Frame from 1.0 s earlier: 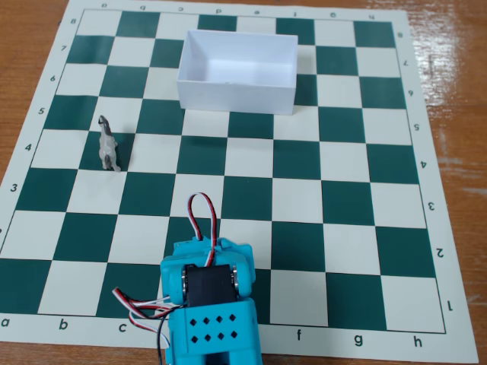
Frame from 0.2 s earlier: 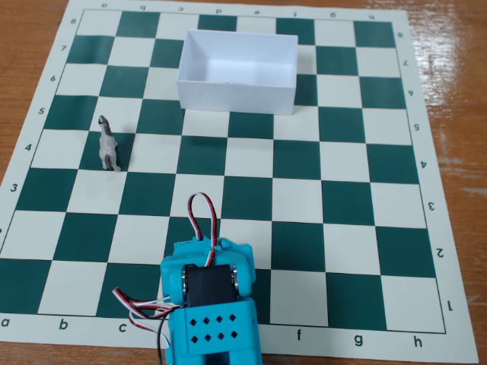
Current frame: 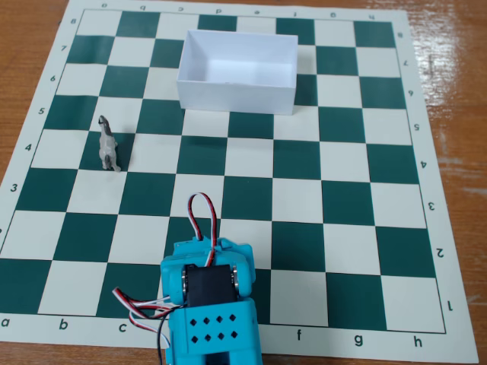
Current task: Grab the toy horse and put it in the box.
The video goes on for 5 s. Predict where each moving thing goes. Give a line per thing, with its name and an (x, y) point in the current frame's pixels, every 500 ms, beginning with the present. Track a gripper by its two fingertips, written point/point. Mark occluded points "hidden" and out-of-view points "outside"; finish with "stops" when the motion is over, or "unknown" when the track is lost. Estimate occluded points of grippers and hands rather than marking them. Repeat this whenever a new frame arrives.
gripper: outside outside outside outside (181, 259)/(190, 293) (156, 242)/(165, 274) (158, 240)/(164, 268) (157, 239)/(159, 246) (158, 203)/(160, 208) (239, 135)/(239, 141) (254, 123)/(252, 143)

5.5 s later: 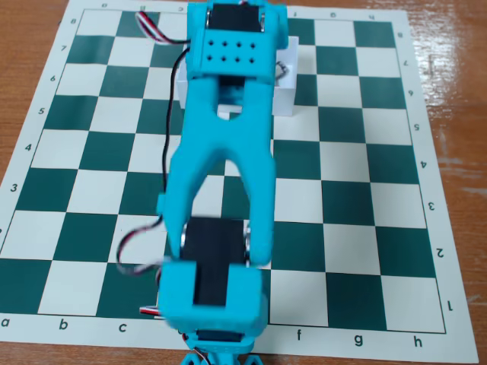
gripper: (237, 176)/(236, 180) (221, 358)/(221, 358) outside outside stops

